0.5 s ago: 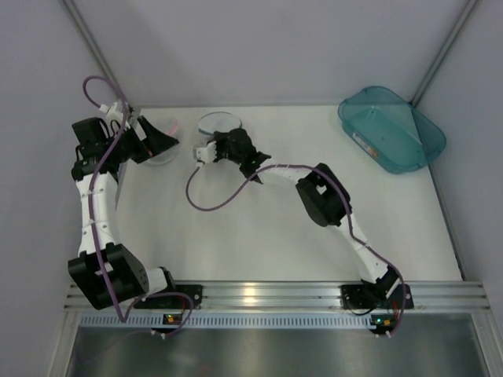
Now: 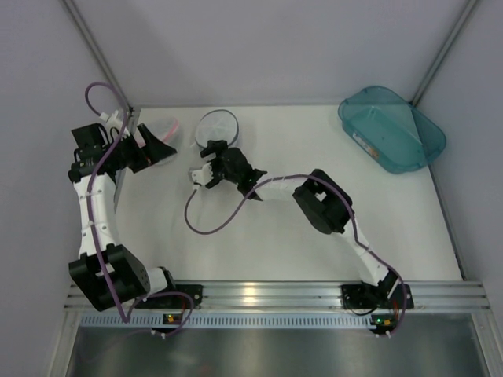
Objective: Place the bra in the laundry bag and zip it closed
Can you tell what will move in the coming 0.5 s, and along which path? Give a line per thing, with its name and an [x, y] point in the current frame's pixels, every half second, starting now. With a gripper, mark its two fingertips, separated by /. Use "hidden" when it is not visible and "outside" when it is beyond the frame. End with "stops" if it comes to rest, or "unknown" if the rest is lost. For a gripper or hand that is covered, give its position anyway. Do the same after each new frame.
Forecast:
robot's left gripper: [159, 159]/[175, 150] [152, 169]/[172, 162]
robot's right gripper: [211, 164]/[208, 143] [229, 138]/[239, 108]

